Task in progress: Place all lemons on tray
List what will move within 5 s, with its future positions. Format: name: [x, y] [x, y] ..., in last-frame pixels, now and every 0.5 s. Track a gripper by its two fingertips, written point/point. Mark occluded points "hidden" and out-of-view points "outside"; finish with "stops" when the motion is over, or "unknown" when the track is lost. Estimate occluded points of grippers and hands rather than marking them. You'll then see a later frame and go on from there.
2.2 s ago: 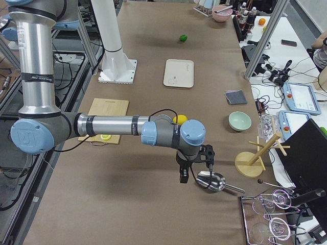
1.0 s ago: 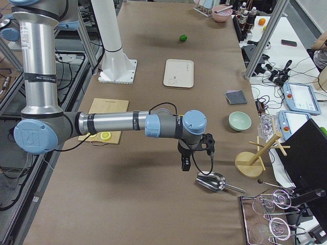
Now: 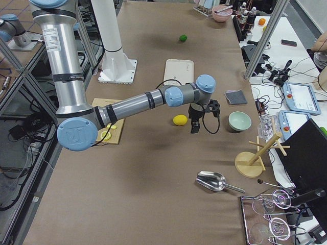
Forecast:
yellow lemon: [180, 120] [180, 120] [180, 120] [180, 120] [180, 120] [180, 120] [181, 109] [182, 98] [181, 87] [178, 81] [179, 80]
green lemon: [183, 38] [183, 38] [183, 38] [183, 38] [183, 38] [183, 38] [183, 38] [183, 38] [183, 38] [183, 37] [186, 31]
left gripper: [194, 133]/[195, 130] [194, 129]/[195, 126] [193, 125]/[195, 122] [191, 123]/[193, 120] [187, 124]/[189, 121] [183, 125]/[185, 121] [185, 113]/[186, 109] [186, 102]/[187, 98] [186, 91]/[187, 87] [183, 83]/[183, 80] [188, 82]/[188, 79]
right gripper: outside outside [188, 17]/[189, 15] [187, 20]/[187, 18] [185, 27]/[185, 24] [182, 33]/[183, 31] [182, 35]/[183, 33] [182, 37]/[182, 35] [181, 39]/[182, 37] [182, 39]/[182, 36] [184, 32]/[185, 30]

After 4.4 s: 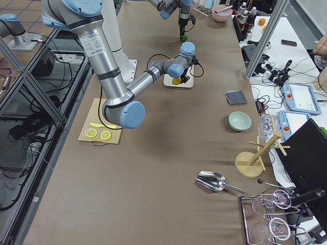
green lemon: [183, 38] [186, 32] [189, 26] [191, 20] [187, 34] [183, 50] [182, 58] [183, 62] [182, 64] stops
left gripper: [182, 83]/[183, 80] [187, 83]/[188, 79] [192, 82]/[192, 79] [196, 81]/[197, 78] [195, 97]/[196, 94] [193, 114]/[195, 111] [188, 137]/[189, 134] [182, 153]/[183, 149] [179, 163]/[180, 159] [177, 170]/[178, 167] [177, 172]/[178, 168]
right gripper: [181, 39]/[182, 37] [184, 33]/[185, 31] [187, 27]/[187, 24] [189, 21]/[190, 18] [185, 36]/[186, 33] [180, 52]/[181, 48] [180, 60]/[181, 57] [181, 64]/[181, 61] [184, 61]/[184, 58] [187, 55]/[188, 52] [189, 41]/[189, 39]

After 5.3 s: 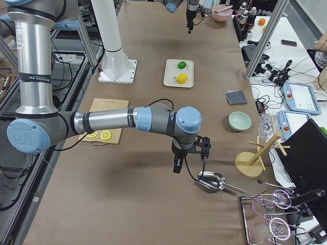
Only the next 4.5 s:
right gripper: [190, 34]/[190, 31] [185, 23]/[186, 20] outside outside outside outside outside outside outside outside

